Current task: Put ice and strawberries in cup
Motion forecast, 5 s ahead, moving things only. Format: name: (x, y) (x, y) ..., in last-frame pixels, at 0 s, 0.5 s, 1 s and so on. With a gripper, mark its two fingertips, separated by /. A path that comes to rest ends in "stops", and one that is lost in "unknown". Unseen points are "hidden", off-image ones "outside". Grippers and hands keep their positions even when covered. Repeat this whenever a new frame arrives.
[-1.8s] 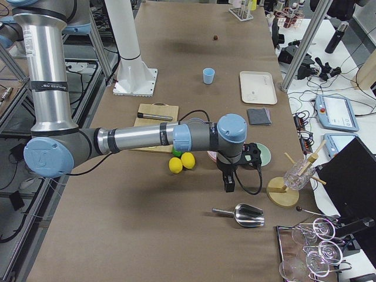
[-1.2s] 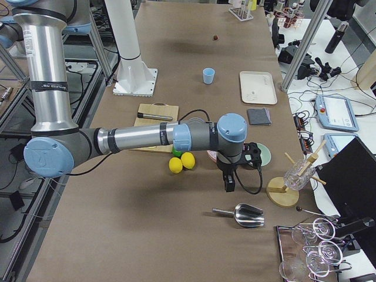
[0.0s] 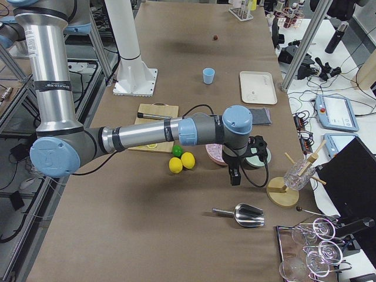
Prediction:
black robot gripper: (236, 185)/(236, 182) (234, 169)/(234, 166) (232, 153)/(232, 150) (231, 153)/(231, 150) (230, 156)/(230, 153) (229, 159)/(229, 156) (229, 157)/(229, 154) stops

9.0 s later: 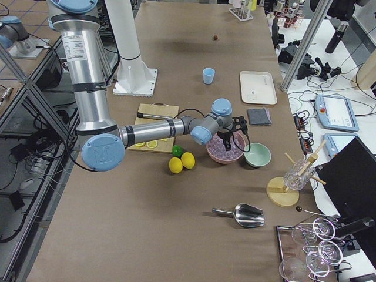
clear ice cube: (229, 150) (228, 148) (228, 147) (228, 140) (228, 118) (227, 97) (220, 81) (211, 68) stops
black robot gripper: (229, 151)/(229, 149) (228, 149)/(228, 147) (228, 147)/(228, 145) (228, 140)/(228, 138) (228, 119)/(228, 117) (227, 98)/(227, 96) (220, 82)/(220, 80) (211, 69)/(211, 67) (211, 69)/(211, 67) (211, 70)/(211, 68) (214, 75)/(215, 73)

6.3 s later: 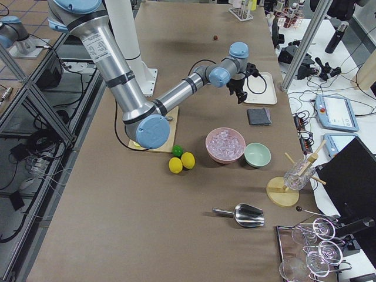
clear ice cube: (230, 139) (230, 139) (230, 139) (230, 139) (230, 139) (230, 139) (230, 139) (230, 139) (230, 131) (229, 108) (229, 84)
black robot gripper: (239, 103)/(244, 101) (236, 124)/(242, 121) (234, 130)/(239, 128) (231, 136)/(236, 134) (229, 139)/(235, 137) (230, 139)/(235, 136) (230, 139)/(234, 137) (229, 139)/(233, 137) (228, 131)/(232, 129) (228, 108)/(231, 106) (227, 86)/(230, 83)

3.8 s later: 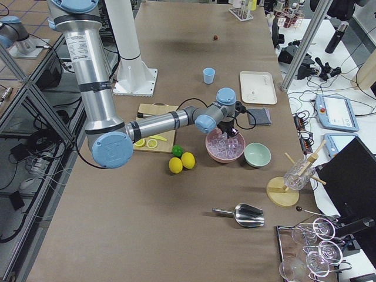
clear ice cube: (230, 138) (230, 115) (229, 92) (225, 77) (218, 69) (214, 67) (212, 68) (209, 70) hidden hidden hidden
black robot gripper: (229, 138)/(232, 137) (228, 115)/(231, 114) (228, 93)/(231, 90) (224, 78)/(227, 75) (217, 70)/(220, 68) (213, 68)/(215, 66) (211, 69)/(213, 67) (209, 70)/(211, 68) (209, 70)/(211, 68) (210, 71)/(211, 68) (222, 75)/(224, 72)

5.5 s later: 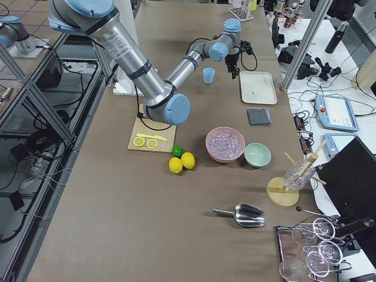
black robot gripper: (234, 79)/(237, 75) (234, 104)/(238, 101) (235, 127)/(239, 125) (235, 136)/(239, 134) (234, 146)/(239, 143) (234, 148)/(239, 146) (233, 148)/(238, 146) (233, 150)/(237, 148) stops

